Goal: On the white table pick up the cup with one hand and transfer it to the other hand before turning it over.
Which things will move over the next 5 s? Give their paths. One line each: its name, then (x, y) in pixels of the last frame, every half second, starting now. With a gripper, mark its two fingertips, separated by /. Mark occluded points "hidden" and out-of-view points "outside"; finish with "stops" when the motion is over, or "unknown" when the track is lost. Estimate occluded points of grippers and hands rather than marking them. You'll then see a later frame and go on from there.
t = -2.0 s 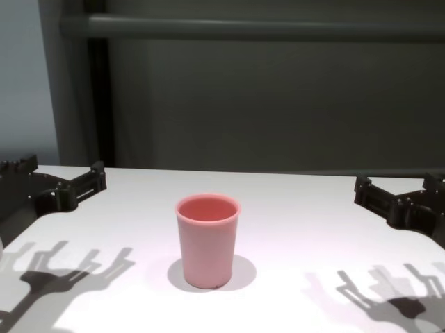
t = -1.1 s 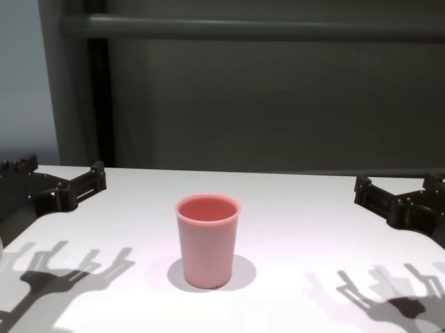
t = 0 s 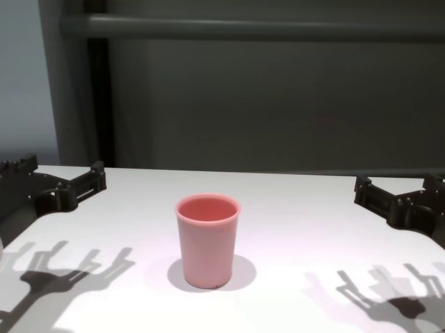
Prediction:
robot's left gripper: (37, 161)/(98, 167) (37, 161)/(98, 167) (37, 161)/(98, 167) (37, 161)/(98, 167) (38, 154)/(99, 161) (45, 128)/(106, 141) (59, 105)/(117, 129) (97, 95)/(147, 136) (137, 90)/(172, 148) (163, 92)/(181, 160) (179, 117)/(178, 190)

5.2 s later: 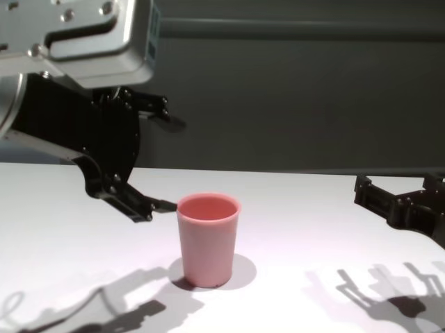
pink plastic cup: (207, 241) (207, 241) (207, 241) (207, 241) (207, 241) (207, 241) (207, 241) (206, 241) (208, 233) (217, 208) (231, 163)
robot's left gripper: (187, 130)/(178, 204) (203, 164)/(177, 236) (213, 184)/(180, 252) (222, 190)/(188, 255) (218, 200)/(182, 261) (214, 212)/(177, 269) (216, 225)/(185, 272) (213, 238)/(195, 266) (207, 246)/(201, 255) (218, 227)/(216, 232) (236, 185)/(236, 190)

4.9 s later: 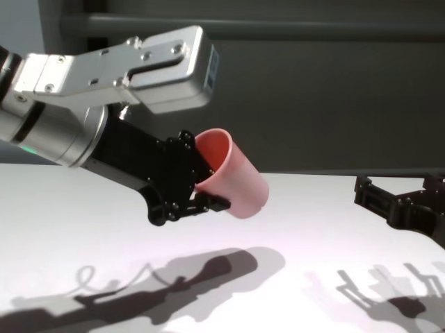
pink plastic cup: (229, 173) (236, 129) (235, 91) (244, 66) (262, 47) (281, 29) (293, 19) stops
robot's left gripper: (233, 194)/(232, 199) (245, 147)/(246, 151) (248, 106)/(250, 109) (246, 67)/(249, 70) (261, 43)/(264, 44) (294, 29)/(297, 30) (311, 19)/(314, 20) stops
robot's right gripper: (364, 177)/(428, 176) (364, 177)/(428, 176) (364, 177)/(428, 176) (364, 177)/(428, 176) (364, 177)/(428, 176) (364, 177)/(428, 176) (364, 177)/(428, 176) (364, 177)/(428, 176) (364, 170)/(430, 168) (381, 135)/outside (406, 80)/outside

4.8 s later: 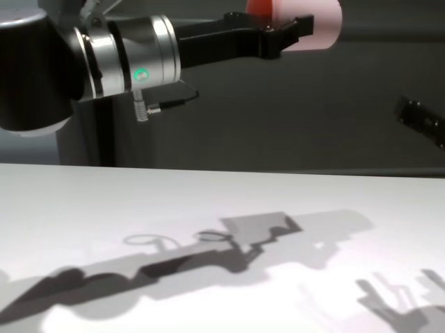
robot's right gripper: (397, 103)/outside (416, 53)/outside (427, 35)/(441, 93) (425, 22)/(415, 88) (416, 3)/(393, 70) (397, 7)/(373, 70) (376, 7)/(354, 68) outside/(337, 58) outside/(324, 50) outside/(316, 46) outside/(311, 47)

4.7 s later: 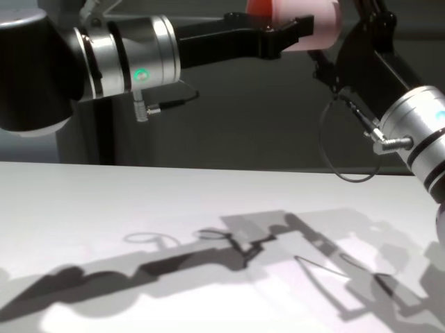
robot's left gripper: (311, 20)/(314, 21) (311, 20)/(314, 21) (311, 20)/(314, 21) (311, 20)/(314, 21) (311, 20)/(314, 21) (311, 20)/(314, 21) (311, 20)/(314, 21) (305, 20)/(314, 23) (267, 21)/(290, 27) (215, 20)/(253, 28) (166, 21)/(213, 29)
robot's right gripper: outside/(314, 46) outside/(308, 48) outside/(302, 48) outside/(298, 47) outside/(300, 43) outside/(301, 39) stops

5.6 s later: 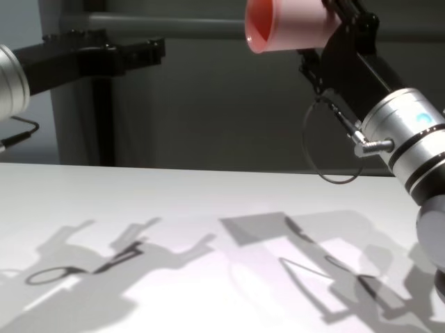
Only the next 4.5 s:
pink plastic cup: (293, 20) (293, 20) (293, 20) (293, 20) (293, 20) (293, 20) (293, 20) (302, 13) (292, 35) (277, 64)
robot's left gripper: (109, 34)/(162, 41) (72, 44)/(130, 52) (49, 63)/(111, 70) (41, 93)/(104, 98) (36, 125)/(98, 127) (35, 139)/(97, 143) stops
robot's right gripper: outside/(301, 39) outside/(301, 39) outside/(301, 39) outside/(301, 39) outside/(301, 39) outside/(301, 39) outside/(303, 38) outside/(311, 31) outside/(312, 40) (285, 25)/(297, 63)

